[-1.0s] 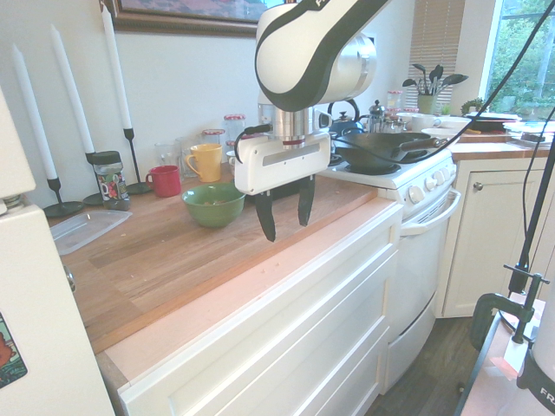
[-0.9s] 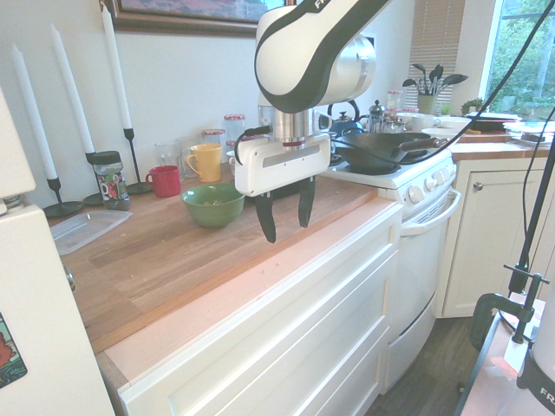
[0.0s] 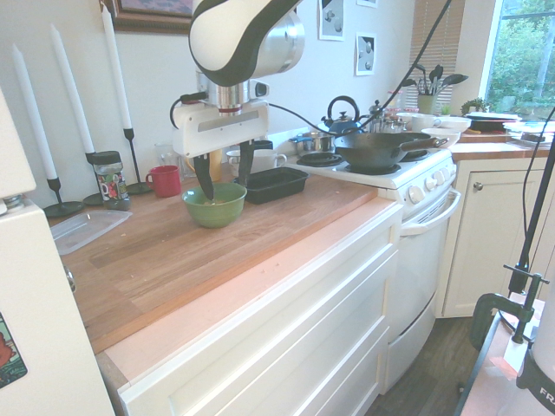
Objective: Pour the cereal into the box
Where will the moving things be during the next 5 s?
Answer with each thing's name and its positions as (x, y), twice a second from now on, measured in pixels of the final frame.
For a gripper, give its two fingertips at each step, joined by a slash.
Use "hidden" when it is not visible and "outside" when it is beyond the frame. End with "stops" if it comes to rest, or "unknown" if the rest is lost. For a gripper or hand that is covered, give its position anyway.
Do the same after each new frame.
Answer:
green bowl: (214, 205) (214, 205) (214, 205) (214, 205) (214, 205) (218, 204) (211, 190) (218, 161) (229, 146) (236, 149) (243, 152)
gripper: (240, 183)/(209, 195) (204, 189)/(174, 204) (199, 216)/(173, 234) (202, 213)/(175, 231) (206, 212)/(188, 224) (198, 212)/(191, 217) (194, 204)/(193, 205) (191, 152)/(189, 153) (220, 142)/(218, 142) (232, 139)/(230, 138) (232, 141)/(230, 139)

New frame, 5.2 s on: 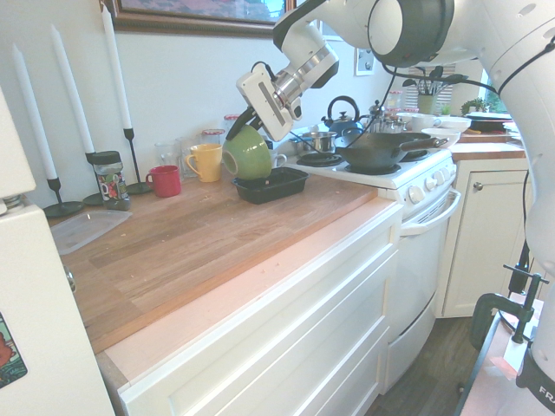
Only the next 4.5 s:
green bowl: (246, 153) (245, 152) (250, 154) (249, 144) (217, 150) (202, 165) (181, 189) (172, 201) (167, 208) (164, 212)
gripper: (230, 141)/(229, 140) (234, 134)/(233, 133) (240, 139)/(240, 137) (241, 124)/(241, 122) (197, 144)/(195, 144) (179, 171)/(178, 172) (163, 203)/(161, 205) (152, 224)/(151, 225) (147, 225)/(146, 226) (141, 225)/(126, 235)

